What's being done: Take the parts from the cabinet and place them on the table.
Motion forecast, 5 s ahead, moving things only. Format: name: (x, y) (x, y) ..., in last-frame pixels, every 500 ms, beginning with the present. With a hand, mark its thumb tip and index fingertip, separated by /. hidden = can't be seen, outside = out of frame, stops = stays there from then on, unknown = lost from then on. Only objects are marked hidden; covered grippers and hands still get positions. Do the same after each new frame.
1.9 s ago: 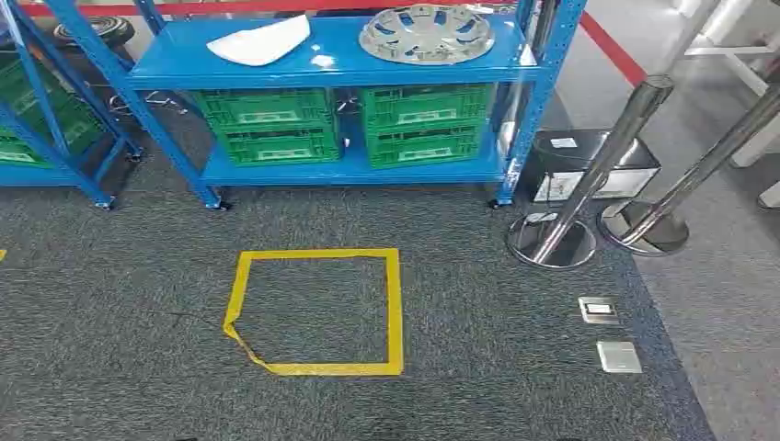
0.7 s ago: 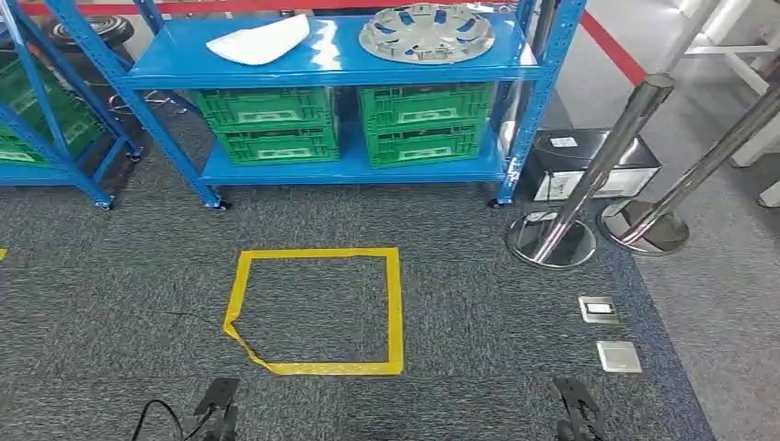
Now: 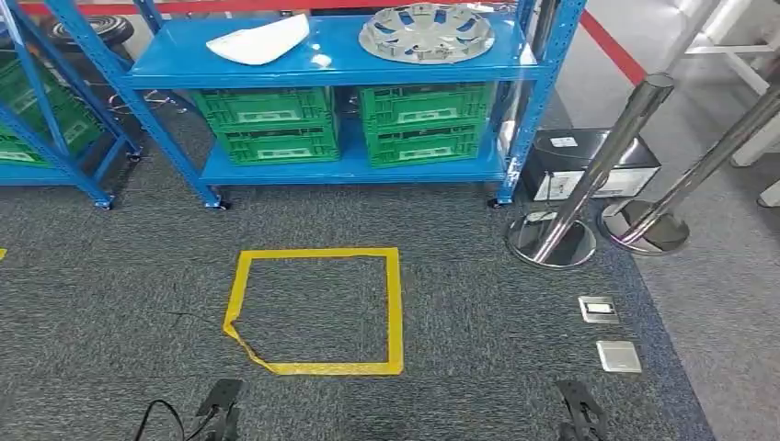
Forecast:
left robot hand: (236, 407)/(230, 435) (223, 424)/(219, 439) (222, 423)/(218, 439) (226, 413)/(221, 435) (231, 402)/(223, 430) (235, 394)/(227, 423) (240, 404)/(233, 431) (251, 401)/(243, 431) (247, 403)/(239, 432) (233, 400)/(225, 429) (229, 406)/(222, 432)
right robot hand: (564, 424)/(585, 431) outside (573, 429)/(596, 436) (600, 384)/(626, 395) (628, 338)/(657, 354) (625, 296)/(662, 306) (530, 245)/(573, 212) (440, 251)/(483, 194) (403, 264)/(458, 184) (394, 268)/(448, 179) (428, 256)/(491, 176)

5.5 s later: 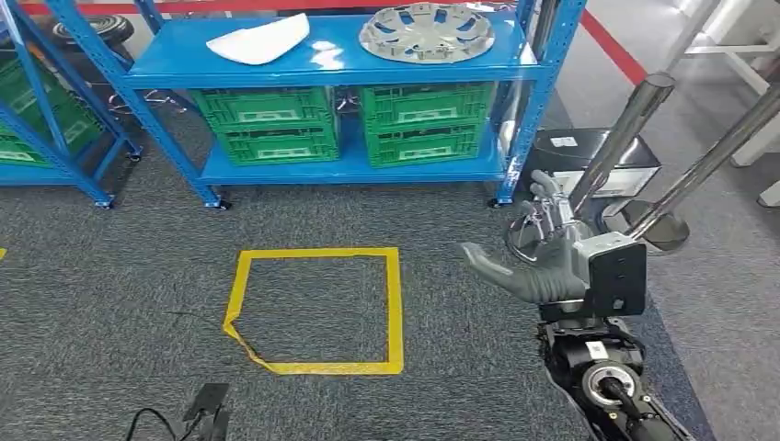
right robot hand: (463, 245)/(534, 173) (454, 253)/(516, 177) (445, 260)/(498, 181) (442, 262)/(493, 182) (439, 263)/(490, 182) (442, 264)/(492, 184) (424, 259)/(474, 179) (435, 264)/(486, 185) stops

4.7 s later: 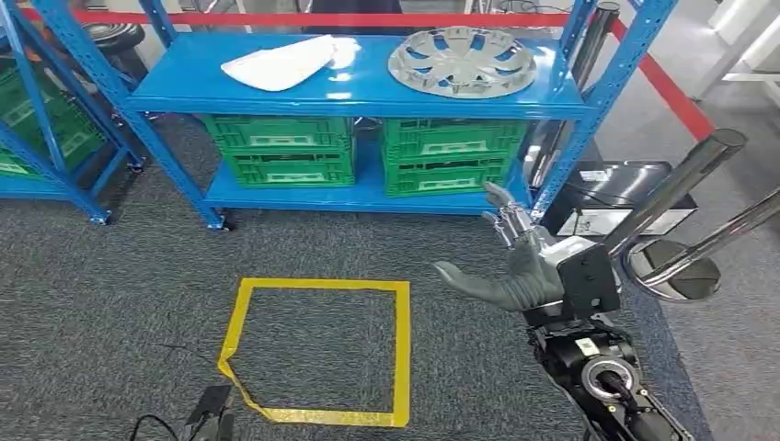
right robot hand: (435, 264)/(485, 184) (441, 263)/(493, 185) stops

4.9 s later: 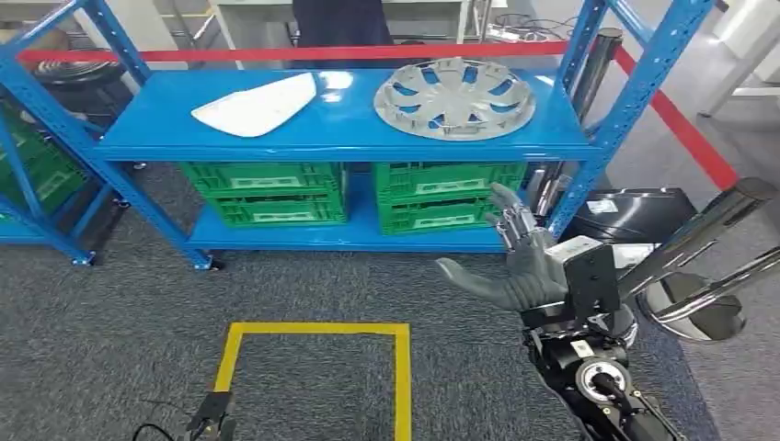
right robot hand: (438, 261)/(492, 185) (455, 255)/(518, 185) (473, 249)/(543, 185) (471, 257)/(531, 192) (456, 256)/(513, 187) (458, 258)/(514, 186) (462, 261)/(517, 187) (460, 263)/(515, 189) (457, 262)/(512, 190) (457, 264)/(513, 191) (448, 262)/(503, 189)

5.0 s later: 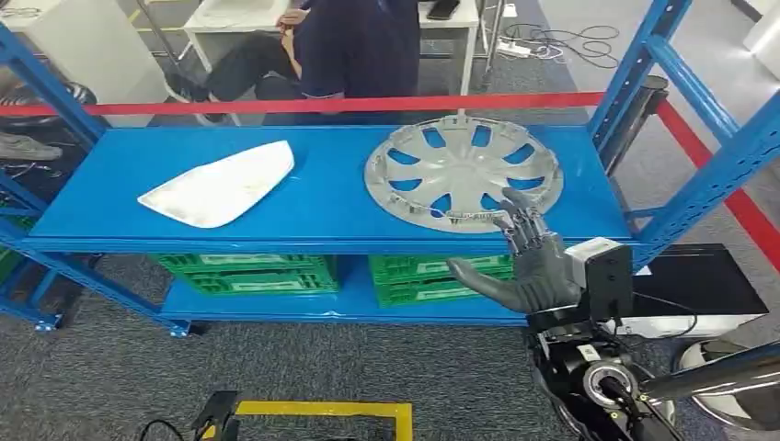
left robot hand: (236, 420)/(229, 439) (236, 415)/(230, 437) (239, 416)/(231, 438) (237, 418)/(229, 439) (238, 417)/(230, 439) (237, 418)/(229, 439) (236, 419)/(228, 439) (237, 416)/(230, 438) (238, 416)/(231, 438) (243, 413)/(235, 436) (250, 409)/(241, 434)
right robot hand: (448, 262)/(503, 189) (455, 264)/(508, 191) (455, 263)/(509, 191) (449, 262)/(503, 189) (452, 261)/(507, 189) (450, 262)/(504, 189) (448, 263)/(502, 190) (451, 264)/(504, 190) (454, 263)/(506, 190) (458, 249)/(511, 178) (456, 226)/(508, 164)

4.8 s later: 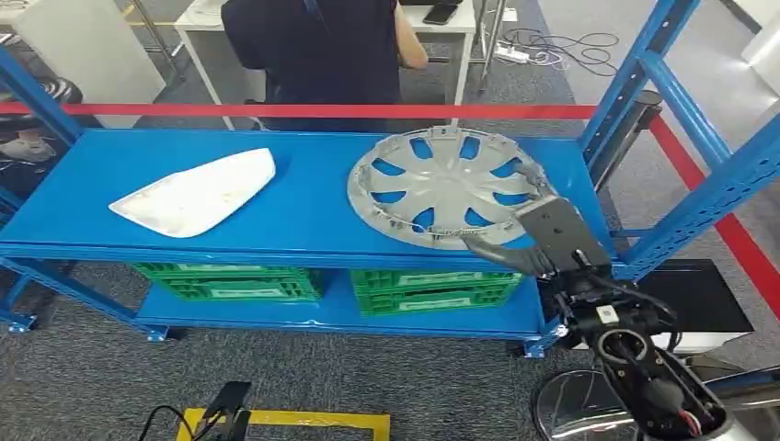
left robot hand: (247, 411)/(239, 435) (253, 407)/(243, 433) (258, 403)/(248, 432) (264, 400)/(252, 429) (270, 398)/(255, 428) (272, 398)/(257, 427) (273, 397)/(257, 426) (274, 397)/(258, 426) (277, 397)/(260, 426) stops
right robot hand: (461, 235)/(516, 166) (448, 212)/(496, 161) (425, 205)/(464, 164) (387, 225)/(416, 179) (371, 239)/(395, 191) (380, 235)/(403, 187) (385, 229)/(409, 181) (387, 227)/(411, 179) (399, 228)/(417, 177) (418, 231)/(427, 175) (424, 233)/(429, 177)

